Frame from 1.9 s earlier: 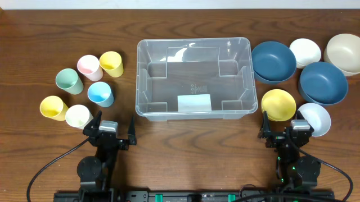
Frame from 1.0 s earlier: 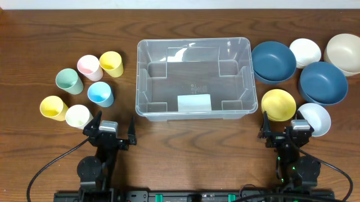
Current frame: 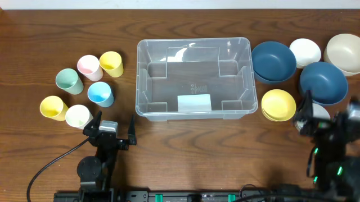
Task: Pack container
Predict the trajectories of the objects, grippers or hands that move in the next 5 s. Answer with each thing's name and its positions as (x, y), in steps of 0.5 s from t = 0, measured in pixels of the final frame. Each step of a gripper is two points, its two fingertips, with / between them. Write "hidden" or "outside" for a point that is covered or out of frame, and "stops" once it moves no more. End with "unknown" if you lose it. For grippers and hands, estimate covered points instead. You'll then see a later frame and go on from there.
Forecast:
dark blue bowl: (273, 62) (273, 62) (273, 62) (273, 62) (273, 62) (273, 62) (273, 62) (273, 64) (269, 65) (269, 65) (274, 55)
robot's right gripper: (309, 86)/(353, 93) (289, 74)/(325, 77) (309, 72)/(338, 91) (314, 63)/(341, 81) (276, 73)/(294, 80) (275, 75)/(289, 83) (279, 75)/(290, 82) (278, 81)/(286, 87) (282, 79)/(282, 79) (284, 77)/(284, 77) (291, 67)/(291, 67)

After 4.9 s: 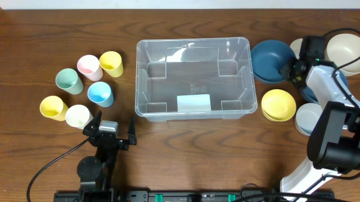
dark blue bowl: (273, 61) (281, 31) (232, 25) (224, 42) (215, 58) (216, 63) (213, 71) (213, 71) (214, 71) (215, 71) (220, 68)
robot's right gripper: (290, 73)/(290, 73) (302, 41)/(302, 41) (253, 28)/(253, 28) (236, 55)/(236, 55) (239, 59)/(239, 59) (238, 61)/(239, 61) (237, 59)/(242, 59) (211, 68)/(216, 67) (190, 87)/(194, 84) (190, 86)/(193, 84) (199, 80)/(203, 78)

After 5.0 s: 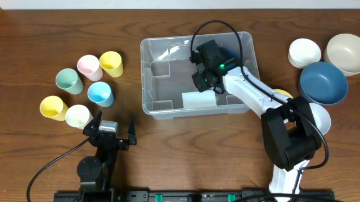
dark blue bowl: (323, 84) (323, 84) (323, 84) (323, 84) (323, 84) (323, 84) (323, 84) (323, 80) (323, 75) (323, 69) (278, 53)
robot's right gripper: (199, 80)/(203, 78) (195, 79)/(206, 73) (219, 52)/(236, 49) (321, 72)/(336, 83) (342, 99)/(352, 110) (341, 95)/(350, 105) (334, 101)/(341, 108) (336, 103)/(339, 105) (336, 102)/(336, 102) (337, 91)/(337, 91) (315, 52)/(315, 52)

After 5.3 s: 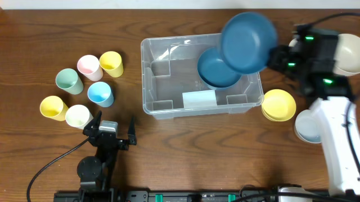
dark blue bowl: (248, 43) (227, 55) (225, 59) (224, 63) stops
robot's right gripper: (266, 51)/(266, 51) (249, 60)/(249, 60) (244, 63)/(250, 65) (241, 62)/(249, 64) (301, 42)/(313, 48) outside (359, 81)/outside (359, 76)/outside outside (355, 76)/outside (358, 77)/(358, 77)

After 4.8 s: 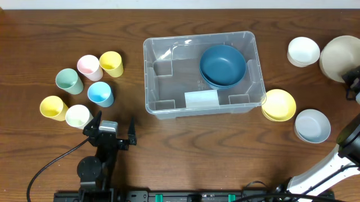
large beige bowl: (342, 59) (339, 60) (354, 48) (312, 23) (246, 39) (223, 50) (224, 60) (223, 65) stops
robot's right gripper: (358, 78)/(358, 78) (357, 78)/(357, 78) outside (314, 27)/(314, 27) (246, 42)/(246, 42) (246, 56)/(246, 56) (244, 56)/(253, 59) (241, 55)/(249, 57) (297, 48)/(307, 53) (320, 45)/(329, 51) (312, 63)/(319, 69)

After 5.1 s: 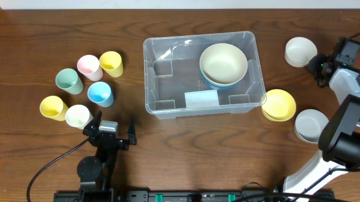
small white bowl: (301, 52) (301, 52) (301, 53) (298, 54) (305, 47) (309, 21) (200, 37) (170, 54) (173, 62) stops
robot's right gripper: (315, 64)/(322, 69) (313, 61)/(320, 67) (312, 60)/(317, 64) (310, 63)/(310, 63) (314, 63)/(314, 63) (320, 26)/(320, 26) (213, 35)/(213, 35) (187, 49)/(187, 49) (188, 57)/(188, 57) (191, 54)/(191, 54) (191, 56)/(191, 56)

